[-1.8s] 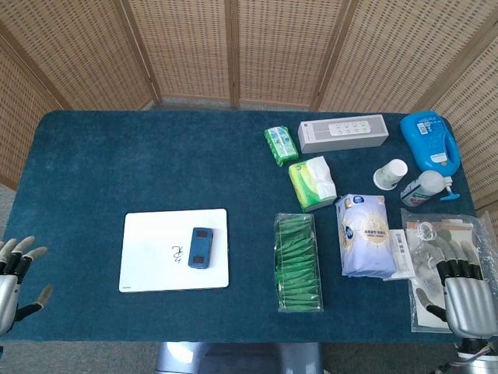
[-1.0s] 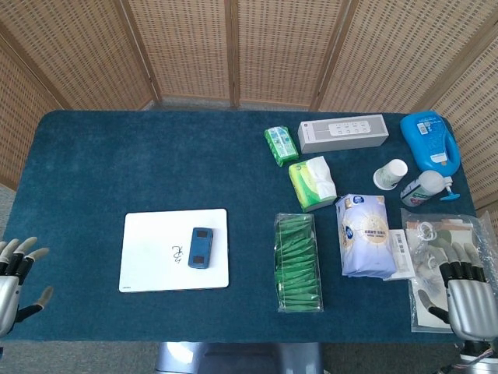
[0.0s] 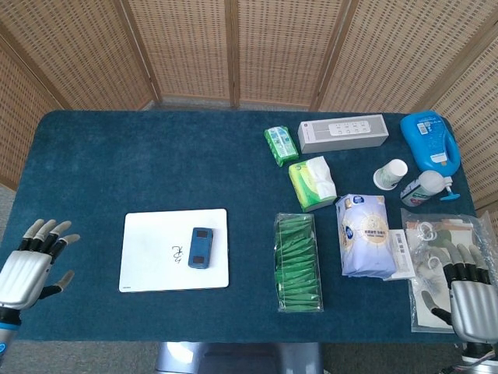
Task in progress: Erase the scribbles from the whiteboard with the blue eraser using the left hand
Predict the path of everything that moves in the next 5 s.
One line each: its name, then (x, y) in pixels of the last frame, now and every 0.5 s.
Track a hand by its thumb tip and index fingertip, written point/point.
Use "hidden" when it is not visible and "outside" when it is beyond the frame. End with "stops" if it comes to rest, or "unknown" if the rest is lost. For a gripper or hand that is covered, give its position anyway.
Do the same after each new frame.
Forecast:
left robot hand: (72, 272)/(79, 237) (116, 256)/(137, 221) (156, 251)/(186, 221) (180, 254)/(212, 229) (184, 255)/(217, 231) (184, 255)/(217, 232) (188, 257)/(220, 235) (197, 259)/(230, 237) (200, 259)/(228, 235) (197, 258)/(219, 233) (197, 257)/(216, 233)
right robot hand: (423, 292)/(432, 249) (433, 294)/(444, 250) (444, 296)/(459, 252) (453, 298)/(470, 254) (455, 300)/(473, 255) (455, 301)/(473, 256) (458, 303)/(477, 259) (463, 306)/(485, 262) (465, 307)/(487, 264) stops

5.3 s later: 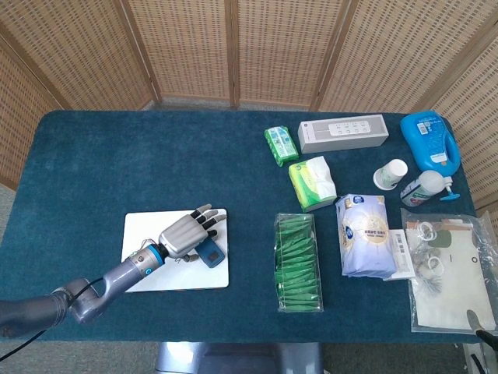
blue eraser: (206, 249) (207, 249) (204, 245) (184, 240) (162, 241) (164, 245) (170, 248) (178, 255) (187, 256) (174, 241) (174, 246)
left robot hand: (198, 256)/(216, 234) (199, 256)/(217, 233) (197, 252)/(214, 229) (176, 249)/(193, 225) (155, 251)/(170, 226) (157, 254)/(173, 229) (163, 257)/(181, 232) (170, 263)/(189, 239) (179, 264)/(197, 240) (166, 249)/(184, 225) (166, 255)/(184, 231)
right robot hand: (468, 311)/(491, 267) (470, 312)/(493, 269) (467, 311)/(489, 267) (455, 306)/(475, 262) (445, 302)/(462, 258) (446, 302)/(463, 258) (449, 303)/(468, 259) (453, 304)/(472, 261) (453, 304)/(472, 260) stops

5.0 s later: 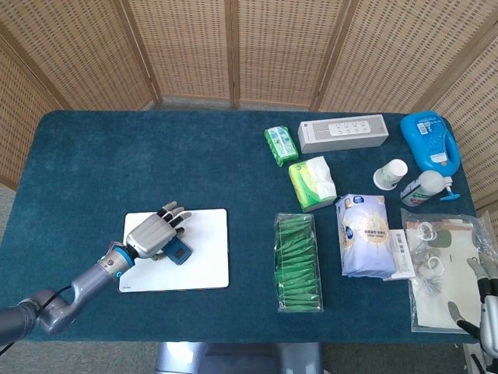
blue eraser: (174, 246) (174, 250) (175, 248) (177, 251) (175, 252) (175, 251) (174, 259) (181, 260) (175, 251) (172, 240) (174, 247)
left robot hand: (166, 255)/(184, 231) (167, 258)/(185, 234) (168, 256)/(186, 232) (169, 260)/(187, 235) (168, 261)/(186, 236) (168, 260)/(186, 235) (167, 268)/(185, 243) (173, 269)/(192, 245) (167, 260)/(187, 237) (165, 249)/(182, 224) (167, 257)/(186, 232)

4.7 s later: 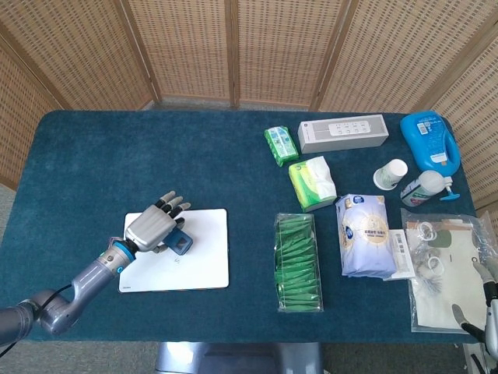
blue eraser: (174, 237) (175, 254) (176, 254) (177, 255) (179, 258) (185, 258) (186, 244) (184, 247) (171, 260) (174, 254) (175, 257)
left robot hand: (167, 246)/(184, 221) (167, 263)/(187, 239) (169, 263)/(188, 240) (170, 264)/(190, 240) (171, 266)/(192, 243) (178, 266)/(198, 243) (179, 253)/(198, 230) (177, 256)/(196, 233) (164, 269)/(184, 245) (167, 264)/(187, 240) (168, 267)/(188, 243)

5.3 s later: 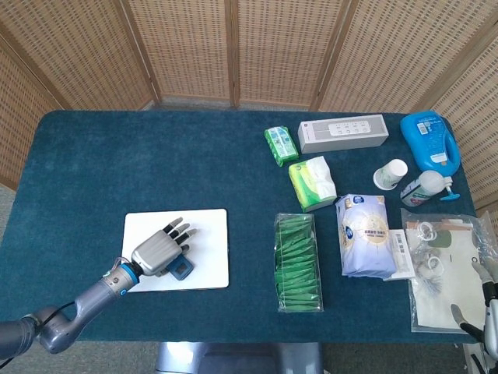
blue eraser: (175, 261) (184, 270) (189, 275) (187, 272) (187, 273) (186, 270) (174, 254) (168, 238) (173, 245) (177, 256) (178, 260)
left robot hand: (167, 270)/(188, 247) (177, 280)/(198, 256) (183, 287)/(203, 261) (180, 284)/(199, 258) (181, 284)/(200, 258) (180, 282)/(199, 255) (169, 265)/(186, 238) (163, 250)/(179, 223) (167, 257)/(184, 230) (170, 266)/(189, 241) (171, 271)/(190, 246)

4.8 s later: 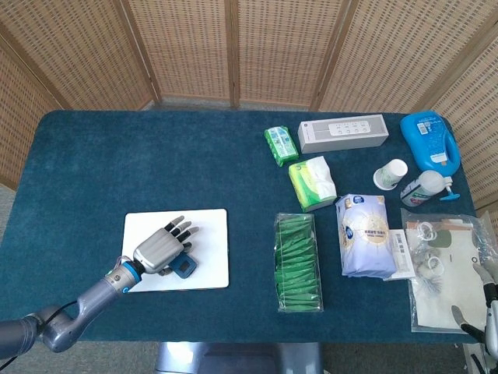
blue eraser: (178, 259) (177, 262) (177, 262) (178, 262) (174, 254) (178, 260) (180, 267) (174, 255) (178, 256) (174, 261) (164, 260)
left robot hand: (172, 270)/(191, 245) (170, 272)/(190, 248) (170, 272)/(190, 247) (171, 271)/(190, 246) (167, 264)/(186, 239) (171, 270)/(190, 245) (173, 276)/(192, 252) (167, 264)/(185, 240) (171, 265)/(190, 241) (167, 270)/(186, 246) (157, 271)/(176, 245)
right robot hand: (454, 306)/(474, 264) (455, 307)/(477, 265) (456, 306)/(478, 265) (457, 306)/(479, 266) (460, 308)/(482, 268) (462, 309)/(484, 269) (462, 310)/(485, 270) (459, 310)/(483, 268) (461, 310)/(485, 270) (459, 310)/(482, 268) (455, 309)/(478, 266)

